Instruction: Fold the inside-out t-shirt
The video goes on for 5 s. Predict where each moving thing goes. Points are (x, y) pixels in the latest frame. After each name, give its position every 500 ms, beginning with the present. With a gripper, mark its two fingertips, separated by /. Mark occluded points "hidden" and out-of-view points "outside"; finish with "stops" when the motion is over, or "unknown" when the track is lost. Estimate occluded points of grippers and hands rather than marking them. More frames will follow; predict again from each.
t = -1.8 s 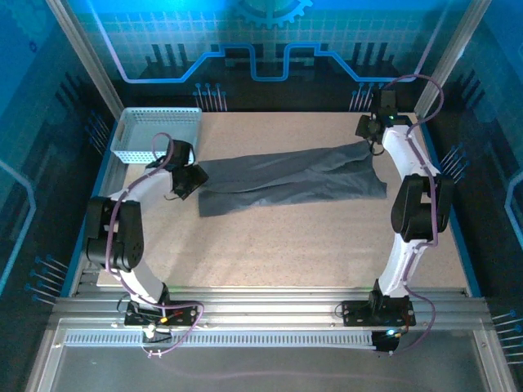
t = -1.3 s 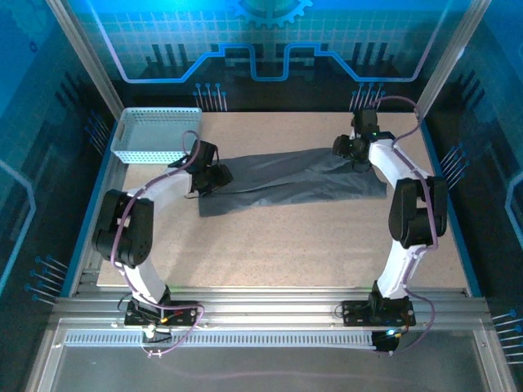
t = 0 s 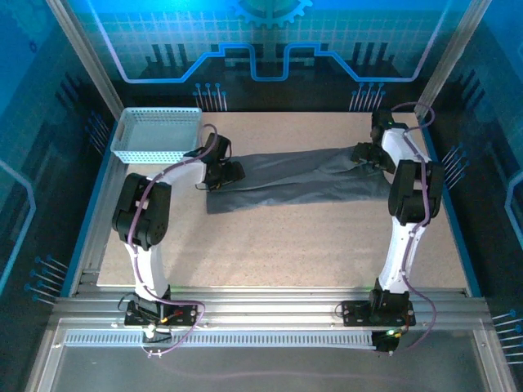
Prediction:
robot's left gripper: (220, 183)/(238, 176) (218, 174)/(235, 169) (205, 189)/(221, 183) (212, 185)/(219, 182) (207, 173)/(211, 171) (215, 181)/(224, 178) (229, 194)/(235, 192) (226, 177)/(233, 175) (217, 177)/(224, 174) stops
robot's right gripper: (358, 162)/(383, 170) (359, 165)/(385, 172) (361, 163)/(387, 171) (360, 162)/(386, 169) (360, 162)/(386, 170) (301, 163)/(326, 159) (267, 190)/(282, 185) (267, 176)/(280, 173) (279, 174)/(292, 172) (292, 177)/(305, 177) (305, 168)/(322, 169)

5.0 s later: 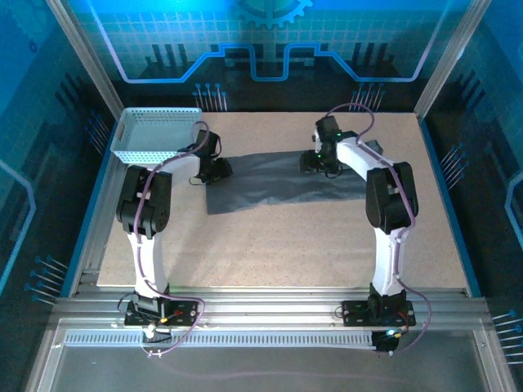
dark grey t-shirt: (300, 176) (300, 176) (300, 176) (299, 176) (298, 177) (298, 179) (300, 182) (302, 185) (305, 188) (290, 190) (274, 192)
robot's left gripper: (217, 178)/(227, 173) (224, 174)/(238, 169) (217, 190)/(231, 185) (215, 190)/(228, 184) (214, 190)/(226, 184) (211, 192)/(223, 186) (211, 192)/(223, 186) (221, 197)/(234, 192) (229, 204)/(243, 200) (220, 210)/(230, 207) (221, 211)/(228, 209)
robot's right gripper: (304, 168)/(322, 169) (355, 158)/(381, 164) (357, 164)/(382, 170) (356, 167)/(375, 173) (357, 168)/(378, 175) (359, 169)/(381, 174) (361, 170)/(366, 171) (375, 169)/(375, 169) (375, 162)/(376, 162) (320, 152)/(321, 152) (260, 175)/(261, 175)

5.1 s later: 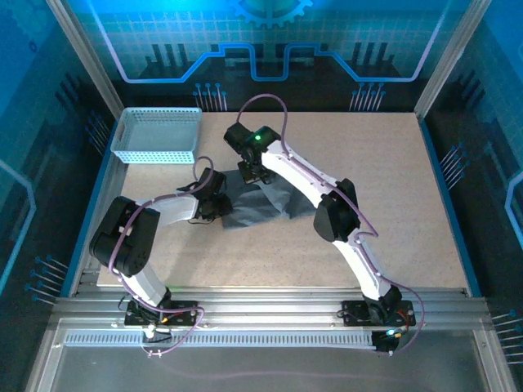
dark grey t-shirt: (271, 193) (271, 192) (271, 192) (270, 192) (269, 192) (268, 192) (268, 193) (271, 195) (283, 207) (282, 217) (282, 217)
robot's left gripper: (222, 211)/(228, 209) (222, 211)/(228, 209) (222, 211)/(228, 209) (212, 214)/(223, 210) (213, 209)/(225, 205) (204, 211)/(216, 205) (227, 212)/(240, 209) (238, 217)/(250, 213) (247, 194)/(258, 192) (245, 195)/(258, 193) (253, 223)/(265, 222)
robot's right gripper: (258, 177)/(259, 176) (255, 173)/(256, 173) (245, 179)/(250, 178) (253, 158)/(268, 156) (279, 180)/(292, 177) (235, 192)/(247, 187) (259, 162)/(273, 160) (289, 171)/(300, 172) (308, 224)/(320, 225) (299, 174)/(313, 176) (293, 171)/(296, 171)

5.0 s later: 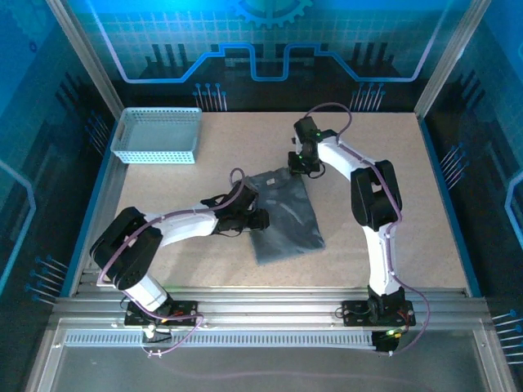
dark grey t-shirt: (282, 217) (282, 215) (282, 215) (282, 215) (282, 215) (280, 216) (281, 219) (283, 224) (273, 201) (266, 144) (273, 184)
robot's left gripper: (253, 223)/(265, 222) (246, 227)/(259, 226) (224, 204)/(237, 198) (235, 196)/(247, 189) (238, 195)/(247, 190) (242, 193)/(244, 191) (250, 186)/(251, 186) (267, 195)/(268, 195) (236, 184)/(236, 183) (231, 114)/(231, 114) (247, 204)/(248, 204)
robot's right gripper: (293, 172)/(296, 172) (289, 162)/(302, 161) (290, 167)/(309, 167) (287, 176)/(305, 176) (286, 178)/(298, 178) (285, 183)/(287, 183) (286, 186)/(287, 186) (288, 187)/(289, 188) (286, 174)/(287, 175) (293, 109)/(294, 109) (302, 193)/(303, 194)

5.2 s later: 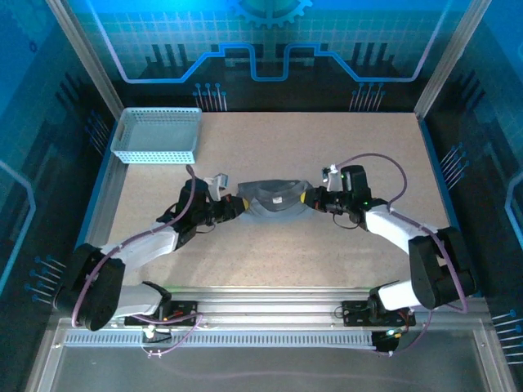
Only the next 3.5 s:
dark grey t-shirt: (275, 200) (275, 193) (274, 188) (273, 188) (302, 175) (346, 156) (363, 150) (363, 150)
robot's left gripper: (246, 204)/(247, 204) (241, 181)/(242, 181) (235, 185)/(240, 183) (202, 184)/(219, 176) (186, 198)/(204, 188) (176, 198)/(195, 186) (150, 200)/(176, 184) (154, 198)/(181, 190)
robot's right gripper: (303, 197)/(303, 198) (295, 168)/(295, 168) (293, 170)/(301, 172) (272, 173)/(297, 169) (271, 189)/(296, 184) (344, 152)/(368, 154) (338, 162)/(366, 161) (340, 187)/(368, 186)

